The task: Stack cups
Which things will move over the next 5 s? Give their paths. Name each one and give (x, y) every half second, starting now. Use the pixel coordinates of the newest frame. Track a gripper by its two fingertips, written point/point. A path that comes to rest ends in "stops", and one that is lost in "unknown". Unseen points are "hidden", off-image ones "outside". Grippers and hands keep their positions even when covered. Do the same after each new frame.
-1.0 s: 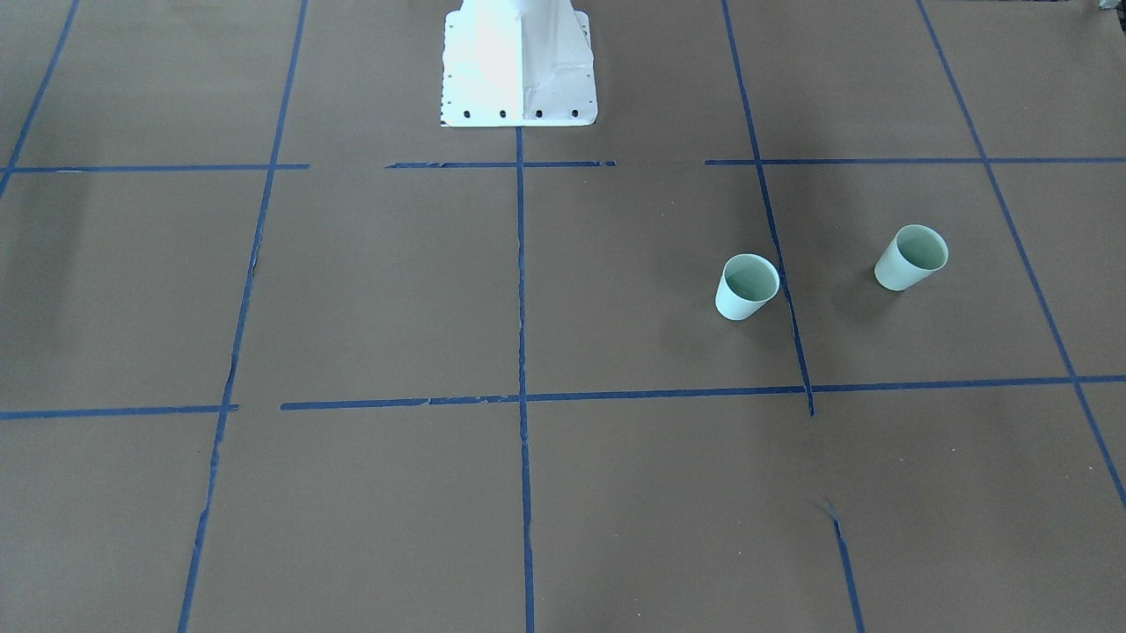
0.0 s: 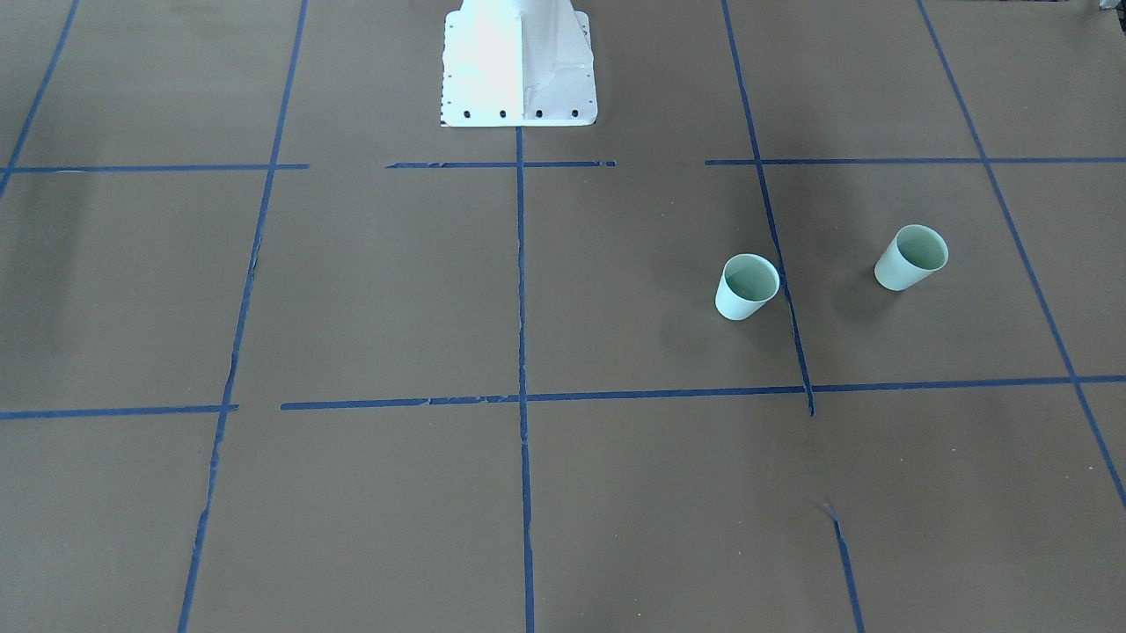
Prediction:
mint green cup: (910, 257) (910, 257) (910, 257) (910, 257) (910, 257) (908, 256) (906, 254) (903, 252) (926, 230) (870, 239) (787, 252)
robot's left gripper: outside outside outside (1079, 236)/(1019, 237) (1004, 229)/(950, 230) (984, 236)/(934, 238) (965, 251)/(920, 252) (928, 253)/(923, 253) (971, 221)/(969, 221) (880, 228)/(879, 228) (799, 243)/(797, 244)

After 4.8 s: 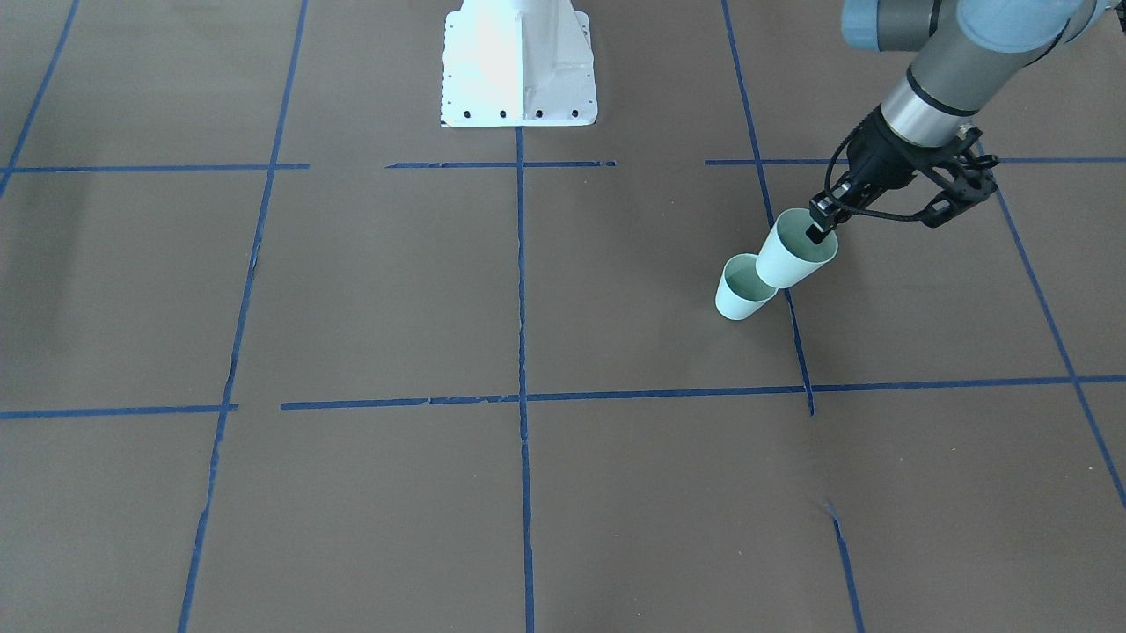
mint green cup: (795, 248) (774, 259) (766, 266) (758, 273) (750, 280) stops
robot's left gripper: (815, 238)/(813, 239) (792, 248)/(790, 249) (783, 248)/(781, 249) (781, 248)/(777, 251) (814, 240)/(768, 257) (1012, 264)/(946, 269) outside outside outside outside outside

